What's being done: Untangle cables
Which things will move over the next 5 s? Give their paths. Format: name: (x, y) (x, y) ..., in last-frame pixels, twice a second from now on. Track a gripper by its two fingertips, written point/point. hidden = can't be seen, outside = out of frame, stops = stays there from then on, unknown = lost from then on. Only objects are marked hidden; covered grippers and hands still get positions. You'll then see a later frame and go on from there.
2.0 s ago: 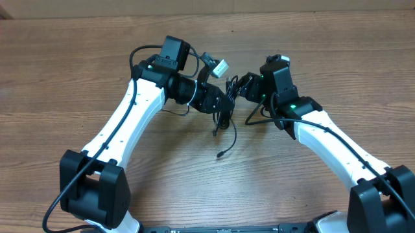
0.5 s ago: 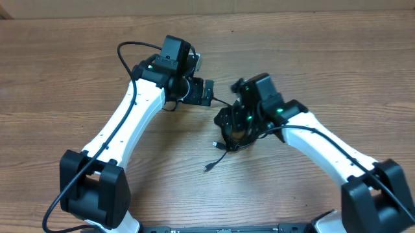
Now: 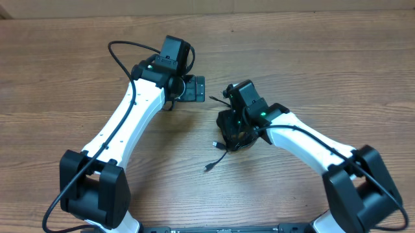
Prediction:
black cable bundle: (239, 129) (239, 129) (239, 129) (239, 129) (239, 129) (239, 129) (238, 128) (231, 124) (219, 118) (215, 116) (212, 115)
robot's right gripper: (220, 123)/(234, 119) (229, 120)/(229, 120) (229, 88)/(229, 88) (229, 107)/(240, 106) (228, 127)/(236, 126) (225, 129)/(231, 128) (229, 128)/(230, 128) (223, 119)/(223, 119) (219, 79)/(219, 79) (221, 91)/(232, 88) (203, 103)/(216, 97)

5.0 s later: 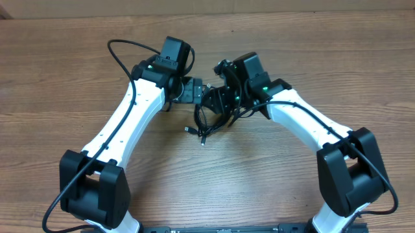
black cable bundle: (212, 115) (211, 115) (211, 115) (212, 114) (212, 113) (212, 111) (211, 105) (212, 100) stops
robot's left gripper: (164, 94)/(195, 94) (137, 90)/(171, 86) (134, 92)/(169, 88) (134, 93)/(168, 89) (135, 94)/(170, 89) (136, 94)/(170, 90) (136, 92)/(171, 87) (136, 93)/(171, 87) (137, 93)/(171, 86) (136, 94)/(170, 87) (136, 98)/(170, 91)
robot's right gripper: (203, 103)/(216, 97) (203, 109)/(213, 105) (199, 118)/(204, 116) (201, 117)/(201, 117) (202, 113)/(202, 113) (200, 76)/(200, 76) (210, 53)/(210, 53) (226, 61)/(249, 57) (225, 84)/(254, 87) (208, 100)/(235, 107) (216, 103)/(237, 112)

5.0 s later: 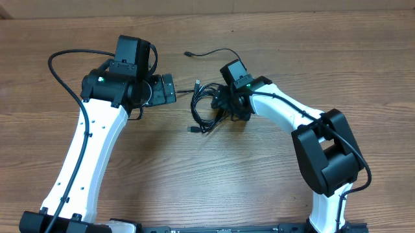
black cable bundle: (212, 100) (208, 100) (204, 99) (200, 97) (194, 103) (194, 106) (194, 107) (193, 109) (203, 109) (195, 88) (186, 78)
robot's left gripper: (136, 98)/(170, 91) (135, 102)/(169, 95) (145, 108)/(176, 98) (162, 125)/(184, 109) (171, 118)/(179, 111) (178, 117)/(178, 117) (173, 111)/(173, 111) (171, 111)/(171, 111) (188, 100)/(188, 100) (167, 77)/(167, 77) (155, 73)/(155, 73)
robot's right gripper: (216, 103)/(237, 112) (220, 111)/(220, 111) (219, 101)/(220, 101) (213, 97)/(213, 97) (204, 103)/(204, 103) (200, 105)/(200, 105) (202, 103)/(204, 104) (213, 99)/(227, 100) (224, 98)/(241, 99) (242, 97)/(259, 100) (261, 96)/(283, 104)

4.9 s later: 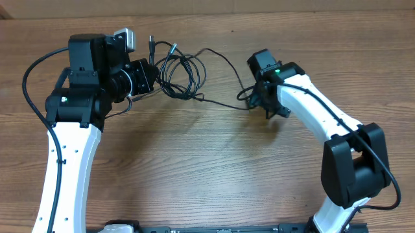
black cable bundle: (187, 78) (182, 79) (175, 118) (174, 123) (173, 128) (172, 133) (172, 133) (172, 133) (172, 133) (175, 130) (182, 114)
robot's left gripper: (155, 71)/(155, 71) (148, 78)/(149, 77) (145, 109)/(147, 102) (139, 140)/(159, 113) (124, 136)/(151, 110) (138, 174)/(150, 150) (149, 178)/(157, 158) (153, 175)/(160, 155) (154, 168)/(158, 160) (151, 147)/(152, 147) (150, 116)/(150, 116)
robot's right gripper: (261, 101)/(282, 108) (247, 57)/(269, 70) (232, 70)/(259, 84) (238, 68)/(266, 83) (240, 72)/(269, 86) (241, 75)/(270, 88) (241, 75)/(271, 87) (241, 75)/(271, 87) (242, 74)/(272, 86) (241, 81)/(271, 93) (202, 96)/(227, 104)

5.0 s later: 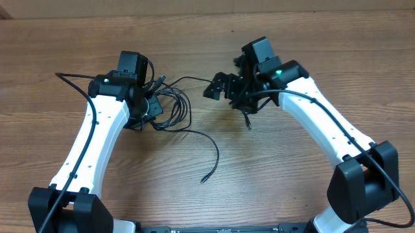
black cable bundle: (182, 114) (191, 111) (200, 109) (208, 111) (210, 106) (211, 107) (213, 108) (211, 110) (202, 119) (196, 126) (196, 126)
robot's left gripper: (150, 117)/(150, 116) (165, 108)/(165, 108) (177, 104)/(177, 104) (170, 106)/(186, 103) (177, 122)/(192, 104) (193, 130)/(199, 111) (202, 132)/(205, 119) (205, 125)/(205, 124) (174, 125)/(174, 125) (166, 120)/(166, 120) (165, 122)/(165, 122)
robot's right gripper: (204, 95)/(230, 104) (185, 102)/(211, 105) (200, 99)/(213, 100) (209, 95)/(209, 95) (215, 87)/(216, 87) (216, 89)/(216, 89) (217, 89)/(217, 89) (216, 89)/(217, 90) (219, 90)/(220, 91) (213, 90)/(231, 93) (209, 89)/(238, 94)

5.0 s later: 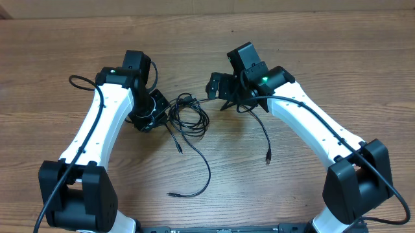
black cable bundle: (196, 126) (196, 126) (196, 128) (196, 129) (193, 128) (185, 133) (181, 136) stops
robot's left gripper: (165, 122)/(165, 122) (165, 122)/(165, 122) (164, 128)/(165, 128) (164, 128)/(165, 128) (164, 125)/(164, 125) (166, 98)/(166, 98) (169, 95)/(170, 95) (140, 110)/(168, 97) (142, 107)/(158, 101) (149, 112)/(162, 108) (160, 112)/(170, 109)
robot's right gripper: (209, 90)/(238, 95) (209, 90)/(238, 95) (209, 90)/(238, 95) (209, 90)/(238, 95) (205, 97)/(234, 102) (181, 116)/(210, 113) (177, 121)/(204, 114) (183, 118)/(212, 111) (190, 121)/(220, 115) (206, 107)/(235, 105) (206, 107)/(235, 105)

